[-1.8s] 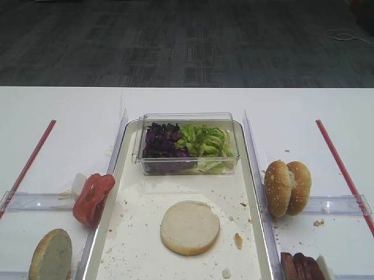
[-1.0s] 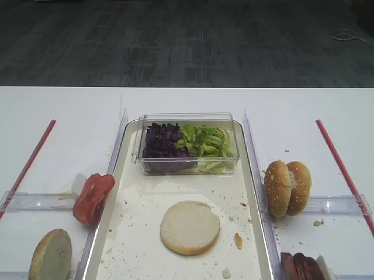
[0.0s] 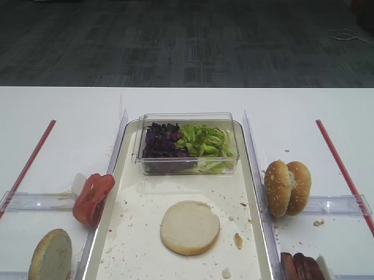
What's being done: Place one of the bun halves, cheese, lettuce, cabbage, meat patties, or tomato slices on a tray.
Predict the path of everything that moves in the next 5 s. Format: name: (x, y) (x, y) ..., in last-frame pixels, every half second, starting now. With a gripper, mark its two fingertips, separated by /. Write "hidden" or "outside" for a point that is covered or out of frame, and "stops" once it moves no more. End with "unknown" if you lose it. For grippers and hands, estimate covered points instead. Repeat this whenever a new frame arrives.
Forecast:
black robot gripper: outside outside outside outside outside outside (298, 132)/(341, 131) (247, 129)/(287, 121) (198, 134)/(236, 120) (186, 143)/(217, 130) (196, 148)/(209, 140)

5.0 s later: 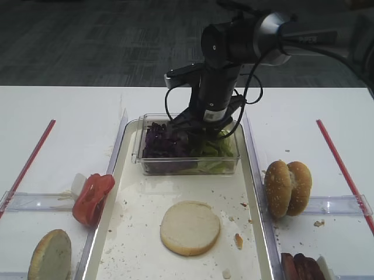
green lettuce leaf: (201, 142) (202, 141) (201, 125) (214, 128) (229, 134) (245, 141) (233, 160) (215, 182) (196, 205) (193, 222) (190, 226)
black robot gripper: (196, 148)/(209, 140) (202, 143)/(206, 141) (200, 121)/(203, 119) (213, 123)/(216, 121) (228, 130)/(232, 127) (244, 136)/(248, 134) (232, 156)/(236, 153) (213, 179)/(217, 176) (193, 201)/(198, 198) (190, 217)/(195, 214) (187, 222)/(197, 215)

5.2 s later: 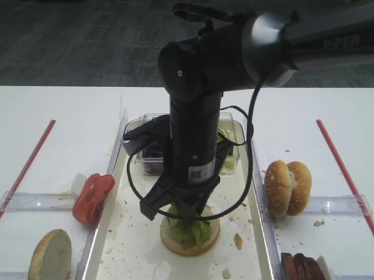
black robot gripper: (186, 222)/(199, 213) (175, 236)/(209, 202) (168, 209)/(206, 176) (186, 187)/(224, 159) (283, 131)/(326, 124) (331, 127)/(373, 119) (337, 131)/(373, 124) outside outside outside outside

